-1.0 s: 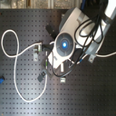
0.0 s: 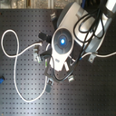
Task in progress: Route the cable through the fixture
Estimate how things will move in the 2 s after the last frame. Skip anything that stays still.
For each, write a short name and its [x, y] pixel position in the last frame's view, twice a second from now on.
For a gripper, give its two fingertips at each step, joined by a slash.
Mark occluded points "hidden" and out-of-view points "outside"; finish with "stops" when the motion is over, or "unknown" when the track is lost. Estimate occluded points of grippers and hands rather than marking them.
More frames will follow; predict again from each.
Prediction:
robot's right gripper: [61, 50]/[62, 49] [61, 49]/[62, 48] [61, 48]/[62, 46] [57, 47]/[58, 46] [59, 54]/[59, 53]

